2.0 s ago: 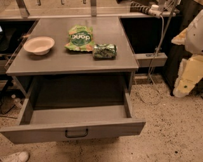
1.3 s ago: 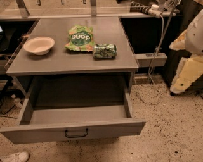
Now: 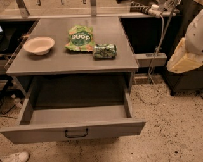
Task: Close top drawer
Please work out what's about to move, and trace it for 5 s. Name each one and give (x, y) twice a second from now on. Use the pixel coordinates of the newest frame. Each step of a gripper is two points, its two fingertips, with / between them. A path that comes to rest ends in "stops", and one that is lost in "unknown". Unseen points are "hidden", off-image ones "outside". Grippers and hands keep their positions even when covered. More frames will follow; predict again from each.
robot gripper with yellow fingers: (169, 69)/(168, 65) (168, 81)/(167, 76) (162, 100)/(161, 95) (159, 112)/(158, 107) (159, 119)/(158, 114) (148, 138)/(147, 134) (134, 158)/(133, 153) (127, 154)/(127, 151) (121, 151)/(121, 148) (114, 146)/(115, 142) (108, 135)/(108, 132)

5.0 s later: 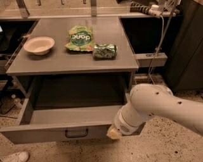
gray top drawer with black handle: (74, 108) (74, 106) (74, 105) (74, 103) (75, 99) stops
robot gripper with yellow fingers: (108, 135)/(108, 132) (107, 131)/(108, 128) (108, 131)/(108, 128) (107, 136)/(110, 123) (105, 150)/(116, 110) (105, 147)/(115, 111) (105, 140)/(111, 120) (106, 130)/(107, 124) (104, 123)/(105, 120) (102, 115)/(102, 112) (102, 112)/(102, 109)

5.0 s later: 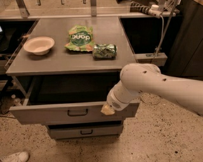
gray top drawer with black handle: (75, 97) (75, 97) (75, 97) (76, 91) (76, 90) stops
robot gripper with yellow fingers: (102, 112)/(102, 109) (101, 114)/(103, 107) (99, 120)/(105, 103) (99, 126)/(108, 96) (99, 124)/(108, 98) (100, 116)/(104, 104) (101, 112)/(102, 109) (101, 107)/(101, 104) (101, 105)/(101, 103) stops

